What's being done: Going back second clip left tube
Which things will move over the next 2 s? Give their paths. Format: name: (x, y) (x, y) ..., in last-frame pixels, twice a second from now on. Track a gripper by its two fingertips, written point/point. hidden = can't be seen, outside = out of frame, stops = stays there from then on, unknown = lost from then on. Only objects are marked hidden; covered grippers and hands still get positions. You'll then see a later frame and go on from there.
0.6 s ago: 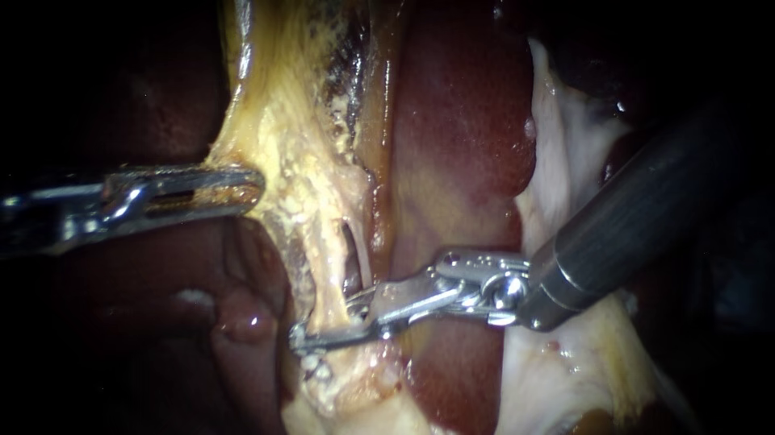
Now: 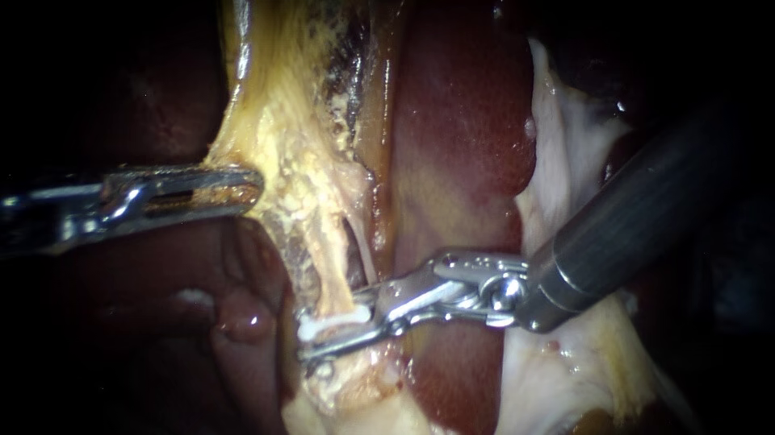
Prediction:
yellowish gallbladder tissue with ducts: (312, 175) (313, 175) (315, 175) (327, 176) (339, 176)
left gripper: (262, 180)/(260, 197) (259, 180)/(258, 197) (259, 181)/(258, 198) (286, 178)/(285, 195) (313, 175)/(312, 191)
right gripper: (300, 314)/(300, 355) (345, 271)/(346, 347) (420, 222)/(432, 301) (431, 214)/(445, 297) (442, 205)/(459, 293)

